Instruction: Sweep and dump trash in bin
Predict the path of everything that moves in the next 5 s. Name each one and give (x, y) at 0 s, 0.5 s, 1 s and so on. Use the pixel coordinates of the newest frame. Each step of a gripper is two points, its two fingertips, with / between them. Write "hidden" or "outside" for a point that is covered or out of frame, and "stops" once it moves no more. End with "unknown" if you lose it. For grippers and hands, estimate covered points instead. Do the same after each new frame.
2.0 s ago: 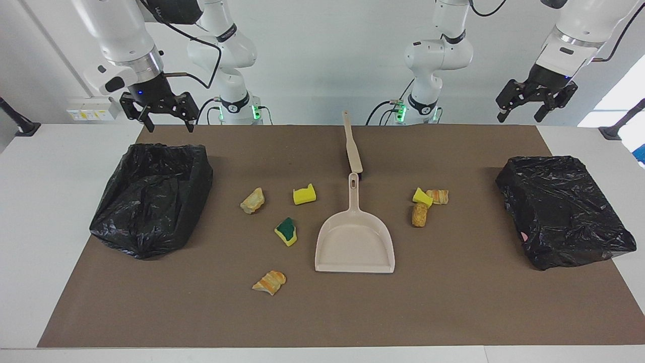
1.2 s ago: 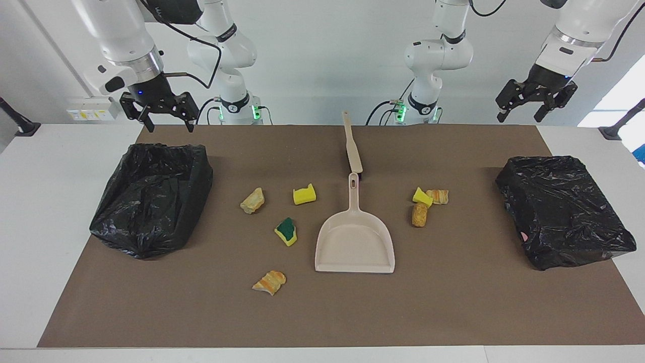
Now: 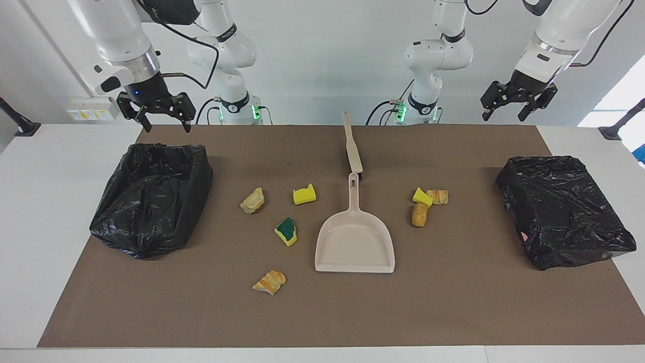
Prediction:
beige hand brush with black bristles: (353, 148) (353, 148) (353, 148) (353, 148) (353, 148) (353, 148) (359, 148) (372, 148) (403, 149) (449, 166) (482, 183)
robot's left gripper: (485, 118)/(518, 118) (431, 128)/(462, 128) (375, 122)/(403, 122) (348, 125)/(372, 124) (336, 132)/(359, 130) (339, 132)/(357, 131) (351, 131)/(357, 130) (360, 129)/(366, 129) (391, 120)/(398, 119) (435, 138)/(442, 137) (467, 157)/(474, 156)
robot's right gripper: (151, 130)/(187, 130) (156, 131)/(193, 131) (186, 144)/(221, 142) (218, 168)/(251, 165) (264, 184)/(296, 181) (269, 186)/(300, 184) (269, 186)/(300, 184) (277, 189)/(308, 186) (293, 188)/(323, 186) (324, 185)/(354, 186) (340, 193)/(367, 195)

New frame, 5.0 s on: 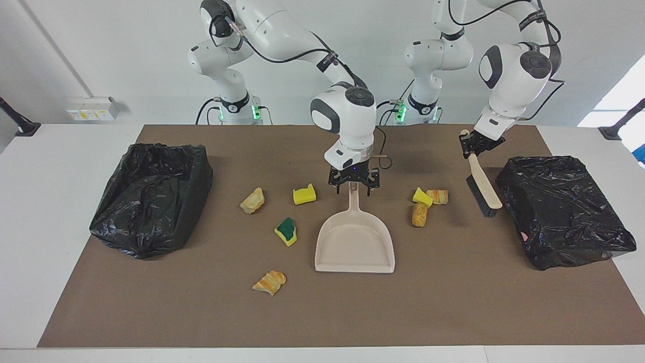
beige dustpan: (355, 236) (355, 237) (356, 238) (361, 241) (356, 237) (352, 217) (347, 209) stops
beige hand brush with black bristles: (482, 183) (481, 184) (480, 186) (476, 186) (466, 185) (449, 185) (451, 186) (449, 188) (416, 191) (380, 184) (374, 175)
yellow sponge wedge: (422, 197) (422, 197) (422, 197) (422, 197) (422, 197) (416, 197) (408, 198) (407, 198) (393, 199) (360, 196) (346, 193)
golden-brown oblong nugget: (419, 215) (419, 215) (419, 215) (419, 215) (419, 215) (418, 215) (415, 215) (415, 215) (405, 214) (375, 212) (365, 212)
striped croissant piece: (437, 197) (437, 197) (437, 197) (437, 197) (437, 197) (430, 197) (422, 196) (421, 195) (403, 192) (379, 188) (381, 186)
robot's left gripper: (466, 156)/(474, 156) (467, 159)/(474, 159) (467, 159)/(474, 159) (462, 161)/(469, 160) (449, 162)/(455, 161) (426, 161)/(433, 159) (438, 163)/(444, 161) (420, 168)/(427, 167) (382, 166)/(389, 166) (355, 155)/(361, 155) (375, 154)/(382, 153)
robot's right gripper: (340, 192)/(367, 194) (346, 194)/(369, 194) (350, 198)/(359, 198) (342, 199)/(351, 198) (321, 197)/(329, 192) (313, 190)/(317, 183) (309, 198)/(311, 190) stops

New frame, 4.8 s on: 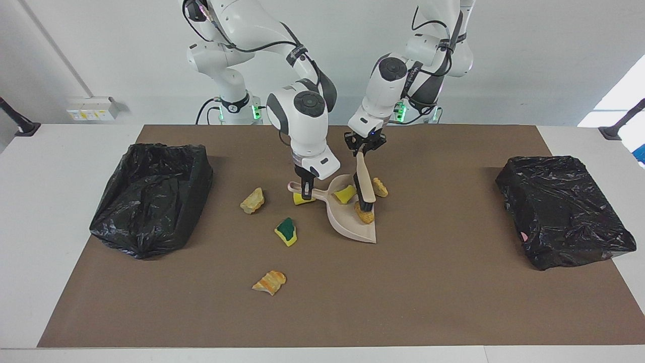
beige dustpan: (346, 207) (346, 207) (346, 206) (347, 206) (345, 206) (349, 210) (345, 210) (326, 204) (291, 195) (242, 185) (219, 182)
beige hand brush with black bristles: (364, 177) (395, 170) (404, 162) (383, 171) (368, 178) (368, 177) (381, 162) (375, 151) (359, 151) (353, 154) (353, 155)
yellow sponge wedge: (345, 194) (348, 193) (350, 192) (347, 192) (343, 193) (347, 204) (343, 205) (326, 199) (291, 189) (243, 178) (219, 175)
golden-brown oblong nugget: (364, 212) (367, 211) (368, 210) (367, 209) (363, 211) (368, 216) (364, 216) (346, 211) (312, 203) (260, 194) (236, 191)
striped croissant piece: (380, 188) (383, 183) (384, 180) (372, 188) (360, 194) (359, 196) (362, 192) (349, 184) (317, 174) (272, 164) (250, 162)
robot's left gripper: (365, 157)/(372, 157) (393, 141)/(399, 139) (375, 141)/(381, 138) (361, 155)/(367, 153) (352, 158)/(358, 157) (356, 148)/(363, 147) (375, 129)/(382, 128) (367, 123)/(373, 122) (345, 131)/(351, 131) (345, 134)/(351, 133) (346, 137)/(352, 136)
robot's right gripper: (308, 199)/(308, 192) (308, 200)/(308, 192) (308, 200)/(308, 193) (308, 200)/(308, 193) (306, 203)/(306, 195) (307, 206)/(308, 199) (302, 206)/(303, 198) (278, 203)/(280, 195) (249, 193)/(250, 184) (191, 177)/(195, 168) (134, 170)/(138, 161)

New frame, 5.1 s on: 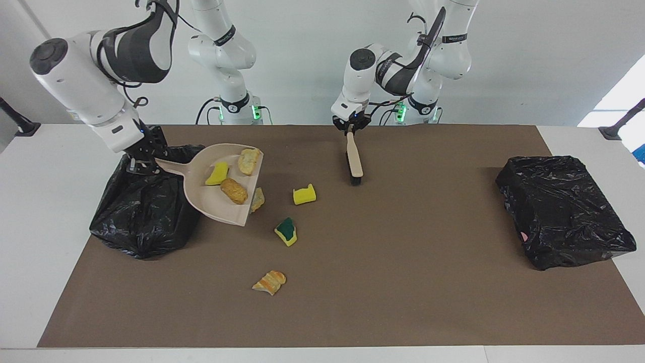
beige dustpan: (217, 181) (122, 166) (109, 168) (114, 168) (115, 166) (109, 164) (104, 159) (108, 155) (108, 155) (136, 163) (161, 169)
yellow sponge wedge: (217, 174) (125, 161) (112, 162) (122, 166) (129, 169) (124, 170) (122, 170) (146, 184) (147, 187) hidden hidden
golden-brown oblong nugget: (234, 191) (141, 178) (129, 180) (147, 189) (178, 185) (177, 186) (177, 186) (177, 186) (177, 186) (177, 186) hidden
striped croissant piece: (248, 161) (154, 153) (155, 160) (171, 165) (177, 166) (177, 166) (177, 166) (177, 166) (177, 166) (177, 166) hidden
robot's left gripper: (345, 138)/(351, 137) (339, 139)/(359, 138) (350, 151)/(374, 148) (387, 165)/(412, 158) (432, 174)/(458, 168) (466, 167)/(495, 163) (483, 144)/(514, 141) (498, 128)/(532, 127) (502, 130)/(537, 129) (498, 132)/(533, 132) (497, 132)/(532, 131)
robot's right gripper: (122, 168)/(126, 159) (64, 157)/(68, 149) (47, 153)/(53, 144) (55, 149)/(60, 140) (54, 145)/(59, 135) (51, 139)/(56, 129) (54, 128)/(61, 119) (63, 121)/(69, 112) (61, 120)/(68, 111) (82, 129)/(90, 121) (112, 139)/(121, 133)

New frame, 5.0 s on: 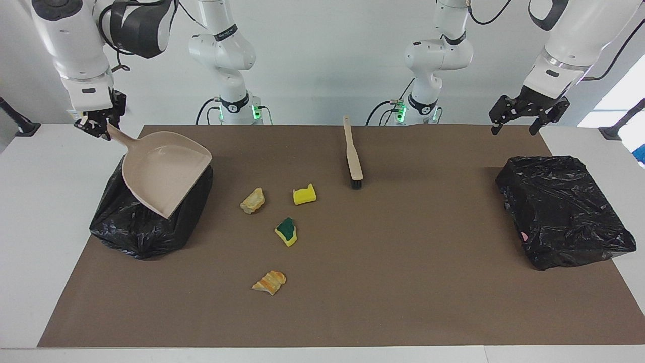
beige dustpan: (160, 168) (172, 186) (207, 195) (232, 203) (306, 221) (357, 237) (357, 249) stops
robot's left gripper: (497, 132)/(532, 131) (498, 134)/(533, 134) (498, 133)/(534, 134) (498, 133)/(533, 133) (498, 133)/(534, 133) (498, 135)/(533, 134) (496, 135)/(531, 134) (496, 134)/(531, 134) (493, 134)/(528, 134) (487, 135)/(522, 136) (442, 159)/(477, 160)
robot's right gripper: (111, 139)/(120, 132) (138, 141)/(149, 137) (190, 148)/(201, 145) (245, 164)/(256, 163) (316, 178)/(326, 177) (349, 193)/(358, 192) (348, 205)/(358, 205) (346, 206)/(368, 205) (338, 190)/(368, 188) (329, 159)/(358, 159) (332, 144)/(358, 142)

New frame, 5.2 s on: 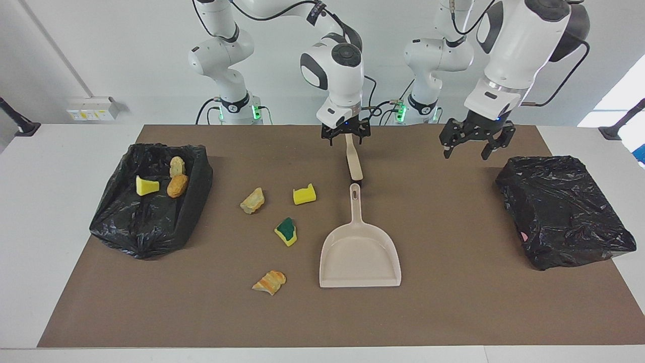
beige dustpan: (360, 250) (360, 250) (360, 250) (360, 250) (360, 250) (362, 247) (368, 247) (400, 242) (414, 218) (402, 203) (396, 195)
beige hand brush with black bristles: (354, 158) (354, 158) (354, 158) (354, 158) (354, 158) (352, 157) (348, 155) (336, 153) (299, 161) (262, 183) (238, 195)
robot's left gripper: (425, 166)/(459, 166) (370, 188)/(401, 188) (347, 200)/(375, 199) (343, 201)/(370, 201) (348, 203)/(365, 203) (356, 200)/(365, 200) (387, 194)/(397, 197) (444, 179)/(454, 184) (453, 173)/(461, 181) (445, 168)/(451, 175) (436, 167)/(441, 174)
robot's right gripper: (329, 139)/(355, 137) (334, 126)/(359, 124) (336, 136)/(361, 134) (335, 136)/(359, 135) (338, 138)/(357, 136) (345, 136)/(351, 136) (341, 131)/(347, 131) (322, 125)/(329, 126) (295, 137)/(301, 140) (260, 159)/(267, 162) (237, 166)/(245, 167)

